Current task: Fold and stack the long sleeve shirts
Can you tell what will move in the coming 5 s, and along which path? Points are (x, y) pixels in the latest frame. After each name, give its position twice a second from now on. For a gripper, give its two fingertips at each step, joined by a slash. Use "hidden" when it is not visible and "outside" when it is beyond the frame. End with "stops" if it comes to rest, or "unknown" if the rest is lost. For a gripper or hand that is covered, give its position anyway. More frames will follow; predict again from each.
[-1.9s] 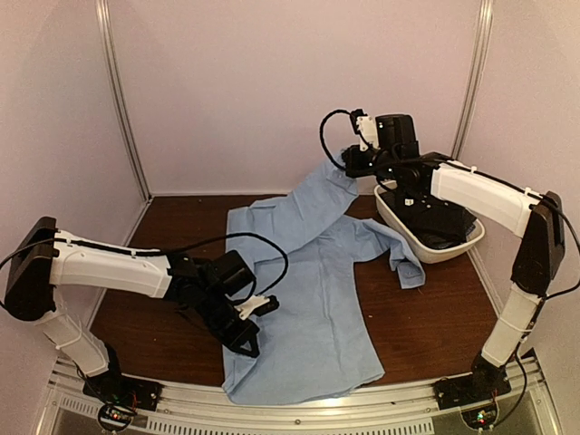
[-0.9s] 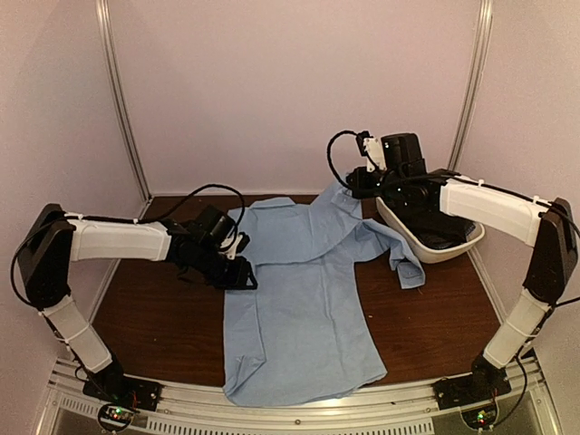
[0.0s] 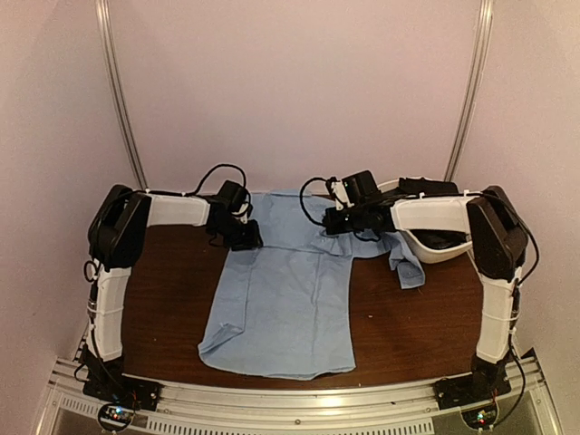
robot's left gripper: (250, 247)/(261, 245) (234, 242)/(248, 241) (201, 303)/(210, 302) (208, 339)/(214, 339) (198, 357)/(204, 357) (204, 317)/(215, 317) (189, 335)/(212, 337) (198, 344)/(208, 344) (201, 321)/(208, 320) (193, 314)/(207, 313) (197, 338)/(202, 337)
robot's right gripper: (324, 223)/(324, 223) (320, 227)/(321, 227) (321, 231)/(322, 231) stops

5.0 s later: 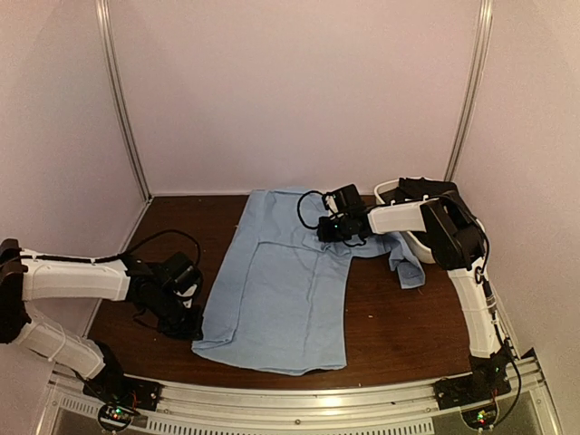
robot's left gripper: (197, 338)/(202, 337) (199, 354)/(205, 354) (192, 357)/(208, 357) (197, 323)/(217, 323) (227, 281)/(245, 280) (253, 265)/(268, 262) (264, 268)/(265, 267) (246, 283)/(246, 283) (242, 308)/(242, 308) (245, 296)/(245, 296) (240, 295)/(240, 295)
robot's right gripper: (319, 234)/(319, 234) (318, 234)/(318, 234) (318, 234)/(318, 234) (321, 235)/(321, 235) (301, 227)/(301, 227) (266, 248)/(266, 248) (264, 254)/(264, 254) (260, 247)/(276, 247) (278, 237)/(296, 236) (282, 238)/(299, 237) (281, 249)/(298, 247)

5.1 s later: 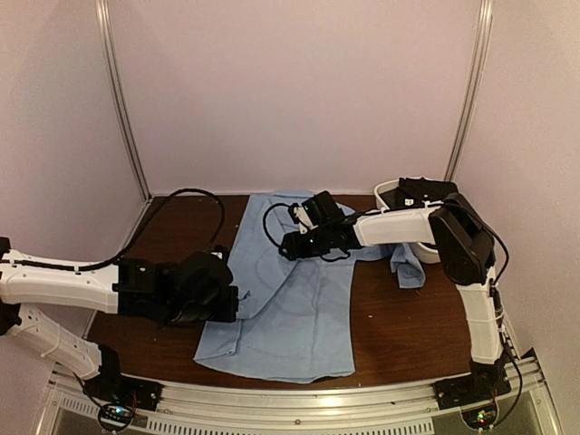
light blue long sleeve shirt: (292, 286) (292, 286) (292, 286) (292, 286) (292, 286) (286, 284) (279, 281) (270, 278) stops
robot's left gripper: (236, 302)/(236, 302) (207, 319)/(224, 319) (197, 290)/(211, 287) (221, 252)/(233, 249) (233, 243)/(244, 241) (232, 245)/(242, 243) (216, 246)/(226, 245) (196, 249)/(206, 247) (203, 235)/(217, 233) (274, 259)/(288, 260) (287, 284)/(300, 286)
robot's right gripper: (281, 251)/(297, 249) (282, 254)/(298, 252) (278, 245)/(289, 244) (277, 249)/(284, 249) (281, 247)/(289, 246) (290, 228)/(300, 227) (316, 224)/(326, 224) (340, 219)/(352, 219) (367, 242)/(381, 242) (381, 268)/(395, 267) (380, 275)/(394, 273)

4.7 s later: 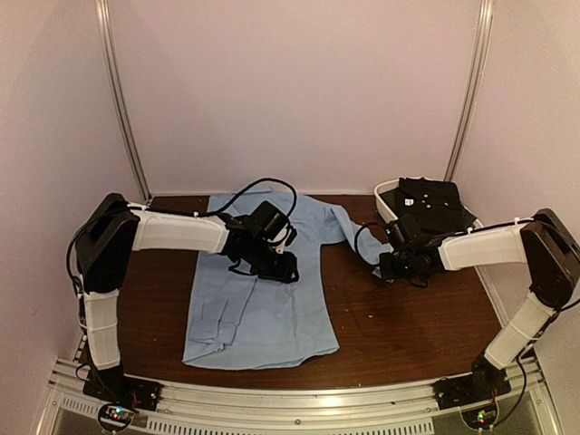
robot's left gripper: (284, 277)/(297, 279) (282, 292)/(295, 294) (282, 294)/(295, 297) (275, 256)/(289, 257) (249, 250)/(262, 247) (246, 258)/(259, 255) (250, 290)/(264, 288) (264, 269)/(279, 268) (269, 274)/(277, 273) (270, 255)/(270, 255) (257, 226)/(257, 226)
robot's right gripper: (382, 267)/(396, 265) (381, 275)/(391, 274) (379, 258)/(379, 258) (328, 232)/(328, 232) (275, 221)/(274, 227) (275, 229)/(279, 237) (321, 207)/(332, 209) (369, 198)/(380, 199) (366, 231)/(370, 231) (335, 289)/(338, 289) (327, 337)/(334, 335)

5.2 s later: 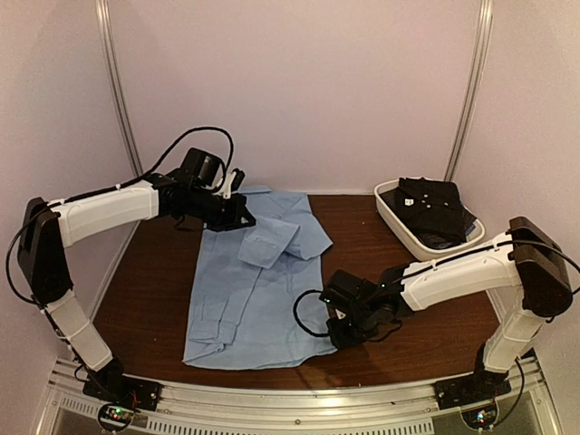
light blue long sleeve shirt: (259, 282) (258, 281) (268, 279) (272, 277) (266, 277) (261, 276) (259, 277) (255, 279) stops
robot's left gripper: (254, 223)/(254, 223) (256, 207)/(256, 207) (256, 181)/(256, 181) (249, 159)/(249, 159) (204, 161)/(204, 161) (183, 169)/(183, 169) (182, 169)/(182, 169) (181, 173)/(181, 173) (178, 171)/(178, 171) (170, 195)/(170, 195) (160, 203)/(160, 203)
robot's right gripper: (333, 343)/(340, 341) (328, 344)/(333, 343) (351, 332)/(351, 332) (366, 326)/(366, 326) (336, 322)/(336, 322) (327, 325)/(327, 325) (331, 319)/(331, 319) (300, 338)/(310, 333) (304, 321)/(315, 317) stops

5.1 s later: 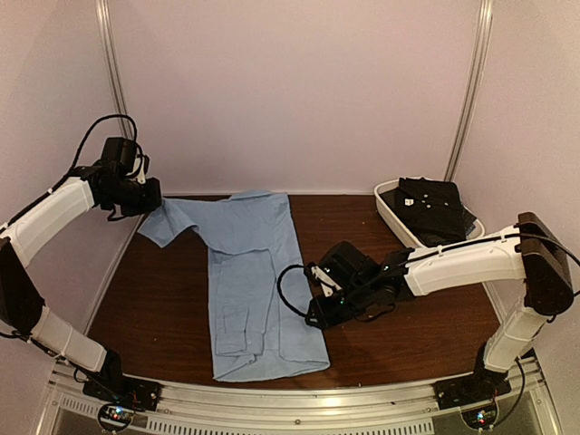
light blue long sleeve shirt: (251, 281) (249, 280) (248, 281) (253, 285) (260, 289) stops
robot's left gripper: (159, 203)/(159, 203) (152, 209)/(152, 209) (148, 211)/(148, 211) (169, 217)/(169, 217) (243, 232)/(243, 232) (272, 233)/(279, 233) (257, 224)/(269, 224) (212, 213)/(224, 209) (202, 228)/(214, 225) (203, 230)/(215, 227) (209, 240)/(221, 238)
robot's right gripper: (307, 322)/(317, 319) (306, 323)/(316, 320) (306, 324)/(316, 321) (306, 326)/(316, 323) (308, 317)/(318, 314) (300, 298)/(312, 295) (278, 276)/(295, 273) (246, 259)/(264, 256) (269, 260)/(271, 260) (255, 255)/(255, 255) (293, 305)/(293, 305)

